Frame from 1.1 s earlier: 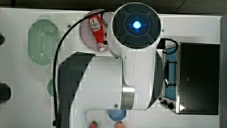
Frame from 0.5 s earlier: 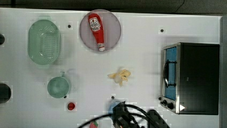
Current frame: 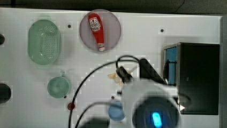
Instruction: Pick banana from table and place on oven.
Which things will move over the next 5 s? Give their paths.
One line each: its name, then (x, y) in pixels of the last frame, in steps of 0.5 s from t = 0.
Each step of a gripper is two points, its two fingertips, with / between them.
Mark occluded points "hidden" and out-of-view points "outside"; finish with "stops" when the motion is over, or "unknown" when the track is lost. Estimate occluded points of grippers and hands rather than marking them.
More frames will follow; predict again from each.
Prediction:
peeled toy banana: (120, 77) (120, 77) (120, 77) hidden hidden hidden (131, 70) (160, 76) (178, 79) hidden hidden
gripper: (139, 94)/(124, 74) (128, 88)/(118, 75) (126, 77)/(116, 65) (124, 83)/(116, 74) (121, 79)/(117, 75) (122, 72)/(118, 67) (131, 75)/(126, 69) (164, 81)/(159, 73) (193, 86)/(188, 79) (206, 79)/(200, 72) (205, 78)/(193, 68)

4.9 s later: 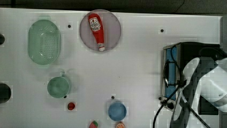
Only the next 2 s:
gripper: (204, 79)/(195, 71) (208, 82)/(192, 70) (219, 94)/(198, 79) (154, 91)/(130, 73) (118, 98)/(97, 81)

